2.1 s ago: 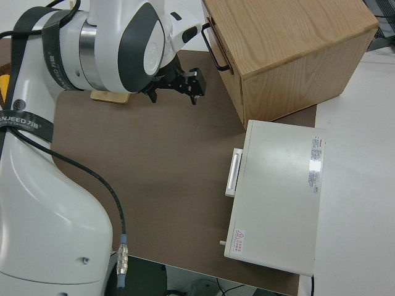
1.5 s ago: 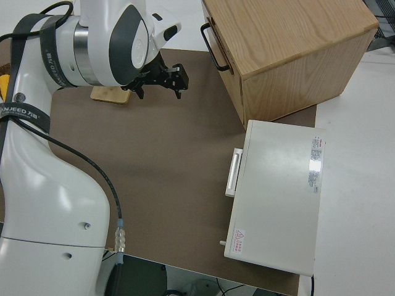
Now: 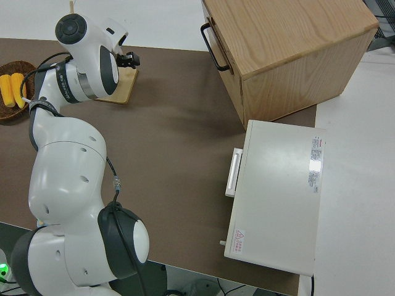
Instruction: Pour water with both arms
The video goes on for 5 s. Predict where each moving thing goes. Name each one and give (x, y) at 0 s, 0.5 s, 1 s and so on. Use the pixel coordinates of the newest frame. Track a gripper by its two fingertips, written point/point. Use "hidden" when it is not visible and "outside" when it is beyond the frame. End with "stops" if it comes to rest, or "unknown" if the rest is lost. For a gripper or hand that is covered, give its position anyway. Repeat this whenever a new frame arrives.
robot's right gripper: (134, 67)/(108, 71) (130, 55)/(108, 61) (126, 52)/(115, 54) (120, 52)/(118, 53) (121, 52)/(119, 53) (124, 52)/(122, 52) (132, 43)/(130, 43) (144, 45)/(142, 45) (159, 49)/(156, 50) (166, 68)/(164, 69) (167, 107)/(164, 107)

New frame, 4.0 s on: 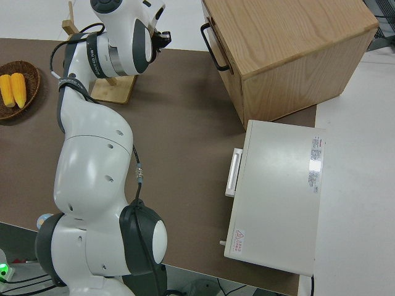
pink mug: hidden hidden hidden (120, 120) (90, 123) (61, 126) (51, 128) (51, 131) (51, 134) stops
robot's right gripper: (159, 49)/(156, 50) (166, 68)/(164, 69) (167, 107)/(164, 107) (127, 126)/(125, 126) (85, 131)/(83, 131) (66, 135)/(65, 134) (50, 141)/(49, 140) (53, 145)/(51, 144) (58, 145)/(50, 139) (54, 136)/(35, 122) (96, 110)/(71, 96)

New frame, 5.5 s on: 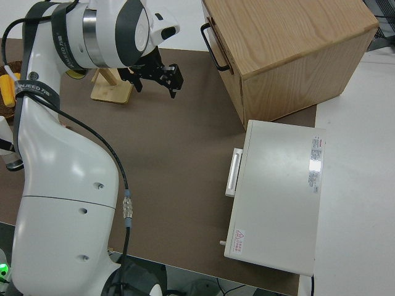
robot's left gripper: (13, 150)/(0, 147) (25, 154)/(13, 151) (27, 153)/(14, 149) (28, 155)/(14, 150) (25, 157)/(11, 152) (21, 155)/(8, 150) (26, 150)/(13, 146) (23, 149)/(10, 146) (2, 129)/outside outside outside
robot's right gripper: (173, 96)/(142, 90) (194, 100)/(160, 98) (209, 118)/(173, 116) (209, 111)/(173, 109) (200, 104)/(164, 104) (194, 103)/(159, 103) stops

